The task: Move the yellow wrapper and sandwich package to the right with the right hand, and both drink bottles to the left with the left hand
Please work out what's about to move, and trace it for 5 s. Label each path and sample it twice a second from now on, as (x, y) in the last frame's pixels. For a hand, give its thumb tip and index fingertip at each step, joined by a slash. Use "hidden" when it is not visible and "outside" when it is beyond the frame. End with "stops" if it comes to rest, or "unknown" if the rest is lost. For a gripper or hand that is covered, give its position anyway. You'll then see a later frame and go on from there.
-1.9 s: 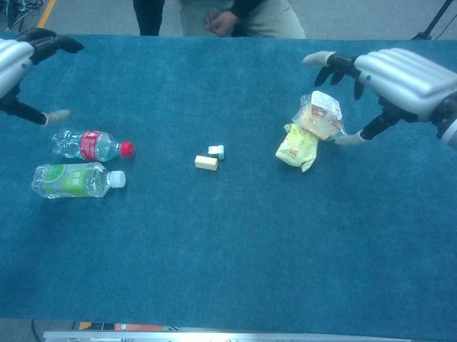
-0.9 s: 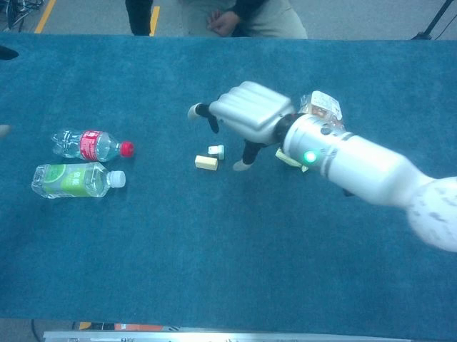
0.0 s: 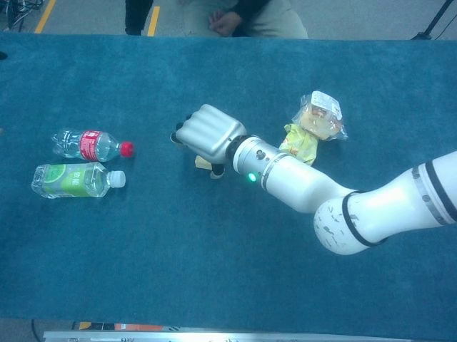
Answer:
small yellow block: (206, 163) (206, 163) (206, 163) (209, 164) (215, 163) (222, 162) (226, 161) (226, 161) (222, 163) (210, 183) (216, 207)
small clear case with teal cap: hidden hidden hidden hidden hidden hidden (216, 152) (216, 151) (214, 150) hidden (212, 143)
right robot hand: (213, 177)/(175, 142) (214, 176)/(185, 151) (216, 177)/(192, 156) (215, 176)/(197, 157) (218, 174)/(204, 156) (226, 170)/(213, 154) (232, 168)/(219, 151) (232, 168)/(219, 152) (226, 171)/(217, 158) (216, 191)/(208, 177) (224, 211)/(200, 193)
human hand on the left: (221, 12)/(212, 21) (226, 11)/(218, 20) outside (227, 25)/(221, 35) (236, 30)/(231, 37) (242, 32)/(238, 38) (243, 31)/(239, 38) (245, 33)/(240, 38) (244, 32)/(239, 38) (247, 32)/(239, 38) outside
human hand on the right: (213, 23)/(210, 28) (218, 23)/(216, 27) (233, 33)/(235, 38) (226, 32)/(228, 37) (239, 32)/(241, 38) (250, 32)/(251, 38) (251, 31)/(252, 38) outside outside outside (314, 11)/(319, 19)

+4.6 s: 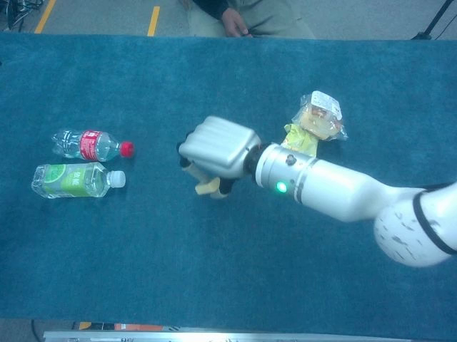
small yellow block: (208, 187) (218, 212) (221, 215) stops
small clear case with teal cap: hidden (212, 143) (212, 143) (212, 143) (212, 143) (212, 143) (213, 142) (210, 147) (199, 172) (199, 193) (201, 210)
right robot hand: (214, 195)/(206, 180) (226, 214)/(199, 196) (226, 179)/(194, 148) (218, 160)/(196, 134) (216, 152)/(200, 131) (217, 152)/(204, 135) (217, 153)/(204, 138) (214, 158)/(201, 143) (205, 180)/(190, 166) (206, 201)/(190, 187) (210, 208)/(189, 194)
human hand on the left: (247, 32)/(239, 38) outside outside (248, 33)/(244, 38) (248, 33)/(244, 38) (247, 34)/(243, 38) (246, 34)/(241, 38) (238, 33)/(234, 38) stops
human hand on the right: outside (314, 11)/(319, 19) (303, 16)/(306, 23) (265, 27)/(268, 33) (249, 31)/(252, 38) (250, 31)/(253, 38) (250, 31)/(253, 37) (240, 29)/(243, 36) (235, 30)/(239, 36) (239, 31)/(242, 37) (241, 31)/(244, 38)

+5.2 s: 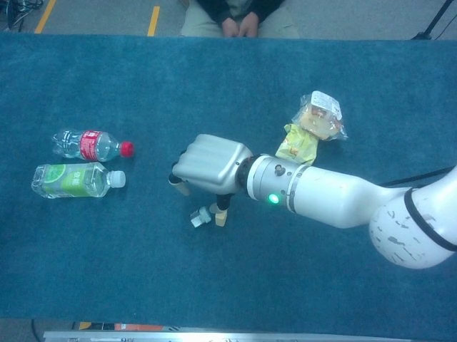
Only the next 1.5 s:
right robot hand: (211, 209)/(187, 194) (243, 170)/(218, 146) (312, 126)/(296, 95) (405, 105)/(397, 70)
human hand on the left: (238, 31)/(234, 38) (238, 29)/(235, 37) (240, 27)/(239, 36) (249, 28)/(247, 35)
human hand on the right: (241, 31)/(243, 38) (240, 28)/(244, 37) (241, 24)/(246, 36) (250, 19)/(248, 31)

